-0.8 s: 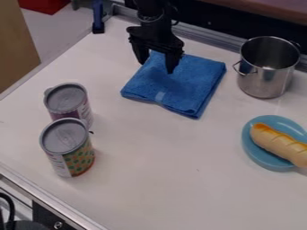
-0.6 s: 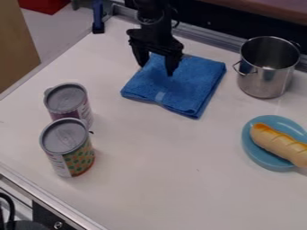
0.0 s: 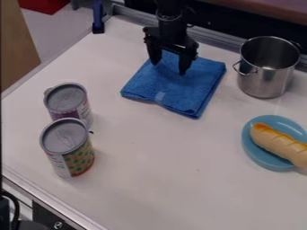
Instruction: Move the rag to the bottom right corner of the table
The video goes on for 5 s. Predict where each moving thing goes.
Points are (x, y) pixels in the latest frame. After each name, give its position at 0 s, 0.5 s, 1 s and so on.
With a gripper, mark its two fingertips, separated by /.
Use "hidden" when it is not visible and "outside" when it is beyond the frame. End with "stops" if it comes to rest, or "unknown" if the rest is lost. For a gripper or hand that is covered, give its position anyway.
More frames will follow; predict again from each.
blue folded rag: (176, 83) (176, 83) (175, 83) (170, 92) (164, 107) (162, 123) (164, 142) (166, 159) (169, 172) (174, 182) (182, 189)
black robot gripper: (155, 64)/(182, 74) (173, 80)/(182, 83) (177, 83)/(181, 86) (171, 91)/(175, 94) (165, 105)/(167, 109) (162, 123)/(163, 128) (164, 144)/(163, 149) (168, 161)/(165, 167) (171, 175)/(168, 181) (176, 187)/(172, 193) (185, 190)/(180, 196)

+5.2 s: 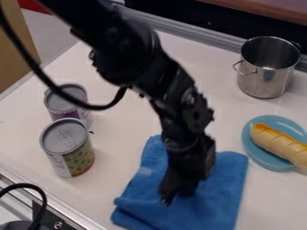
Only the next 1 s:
black robot gripper: (189, 190)/(184, 196) (193, 155)/(188, 166) (187, 127)/(184, 140)

